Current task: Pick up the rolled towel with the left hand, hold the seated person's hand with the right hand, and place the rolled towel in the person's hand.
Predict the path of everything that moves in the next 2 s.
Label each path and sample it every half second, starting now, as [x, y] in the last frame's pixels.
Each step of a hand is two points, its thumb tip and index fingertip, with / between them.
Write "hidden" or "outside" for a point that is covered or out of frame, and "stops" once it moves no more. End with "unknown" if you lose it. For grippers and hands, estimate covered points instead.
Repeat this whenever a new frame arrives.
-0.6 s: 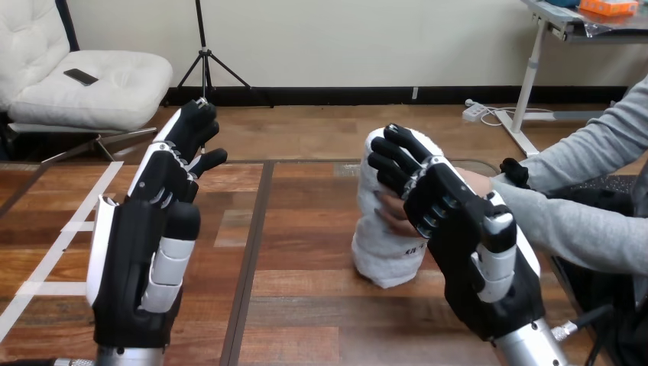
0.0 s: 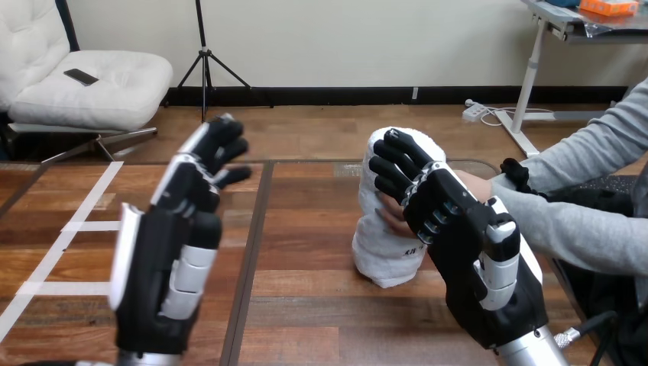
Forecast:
left robot hand: [208, 215]/[227, 117] [228, 221]/[248, 125] [234, 223]/[255, 128] [240, 225]/[267, 131] [235, 223]/[264, 130]
person's hand: [430, 171]/[378, 194] [432, 173]/[380, 196] [434, 174]/[383, 197] [434, 174]/[383, 197] [443, 176]/[397, 205]

